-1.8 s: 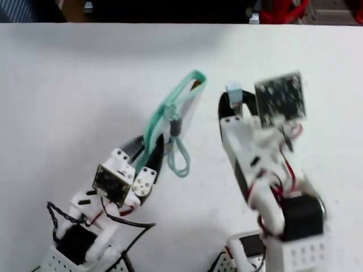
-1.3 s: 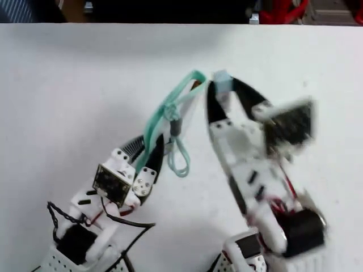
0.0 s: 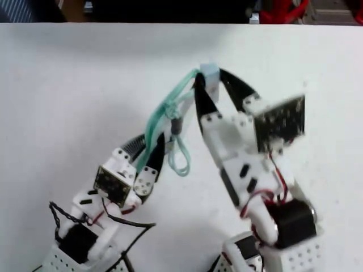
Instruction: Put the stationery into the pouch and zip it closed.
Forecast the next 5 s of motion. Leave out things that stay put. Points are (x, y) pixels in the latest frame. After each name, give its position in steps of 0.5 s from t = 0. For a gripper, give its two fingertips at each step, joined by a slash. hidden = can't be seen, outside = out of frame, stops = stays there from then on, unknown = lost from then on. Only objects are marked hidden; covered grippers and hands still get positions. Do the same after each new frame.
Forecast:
clear pouch with teal zipper: (168, 120) (164, 120) (161, 121) (159, 121) (161, 122) (161, 122) (149, 117) (144, 120) (137, 118) (134, 116) (132, 115)
light blue eraser: (210, 79) (193, 74) (175, 69) (162, 86) hidden hidden hidden hidden hidden hidden hidden
left gripper: (151, 133)/(164, 132) (149, 133)/(166, 134) (147, 133)/(169, 136) (146, 133)/(167, 138) (146, 133)/(166, 137) (146, 133)/(165, 137) (134, 131)/(158, 134) (132, 124)/(151, 127) (124, 127)/(140, 126) (119, 129)/(135, 125) (118, 130)/(133, 125)
right gripper: (199, 73)/(219, 69) (183, 70)/(201, 66) (166, 67)/(183, 64) (154, 84)/(170, 79) (176, 86)/(214, 69) (163, 125)/(199, 100) (159, 121)/(174, 109) (160, 118)/(171, 110) (172, 98)/(179, 90) (168, 105)/(185, 88) (146, 129)/(172, 100)

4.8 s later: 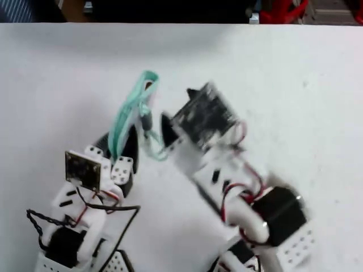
clear pouch with teal zipper: (133, 116) (131, 115) (130, 114) (131, 115) (135, 117) (134, 116) (132, 112) (134, 112) (137, 112) (152, 118) (168, 131)
left gripper: (118, 130)/(134, 125) (116, 130)/(132, 124) (115, 130)/(131, 124) (119, 129)/(138, 128) (123, 130)/(143, 132) (119, 131)/(134, 127) (117, 129)/(133, 126) (118, 131)/(133, 128) (118, 132)/(133, 128) (130, 136)/(144, 134) (148, 140)/(161, 144)
right gripper: (163, 113)/(188, 89) (136, 128)/(158, 100) (129, 124)/(145, 101) (137, 116)/(148, 100) (146, 107)/(155, 91) (151, 91)/(161, 75) (147, 76)/(158, 62) (159, 62)/(167, 53) (172, 59)/(181, 50) (204, 69)/(230, 55) (196, 98)/(235, 76)

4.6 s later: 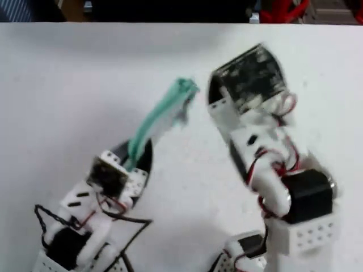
clear pouch with teal zipper: (159, 122) (170, 134) (177, 140) (178, 140) (182, 140) (183, 136) (212, 127) (234, 100) (216, 110) (199, 120) (185, 127)
light blue eraser: hidden hidden hidden hidden hidden hidden hidden hidden hidden (217, 112) (198, 126)
left gripper: (138, 138)/(151, 138) (152, 141)/(165, 147) (159, 143)/(172, 152) (159, 143)/(172, 152) (156, 141)/(168, 150) (143, 134)/(159, 145) (101, 121)/(127, 121) (97, 120)/(122, 118) (100, 119)/(124, 118) (103, 118)/(126, 117) (103, 118)/(126, 117)
right gripper: (214, 75)/(250, 57) (189, 107)/(229, 83) (182, 138)/(208, 100) (182, 154)/(182, 111) (173, 146)/(170, 121) (171, 130)/(172, 119) (186, 109)/(191, 102) (238, 72)/(244, 67) (236, 84)/(242, 79) (234, 96)/(240, 91) (218, 110)/(225, 102)

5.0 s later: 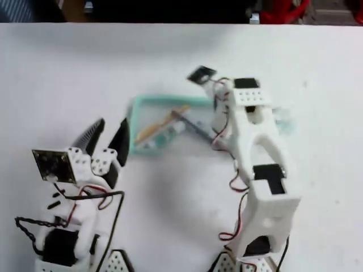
left gripper: (103, 118)/(126, 117) (103, 117)/(123, 117) (78, 130)/(84, 130) (34, 191)/(37, 191) (50, 173)/(53, 173) (79, 140)/(82, 141) (97, 144)/(100, 144) (100, 158)/(103, 158) (98, 164)/(101, 165) stops
right gripper: (217, 109)/(222, 102) (237, 120)/(259, 102) (237, 126)/(256, 114) (255, 168)/(262, 164) (250, 176)/(255, 175) (229, 156)/(233, 155) (215, 154)/(219, 153) (219, 167)/(224, 165) (229, 176)/(235, 175) (230, 180)/(235, 179) (230, 181)/(235, 180)

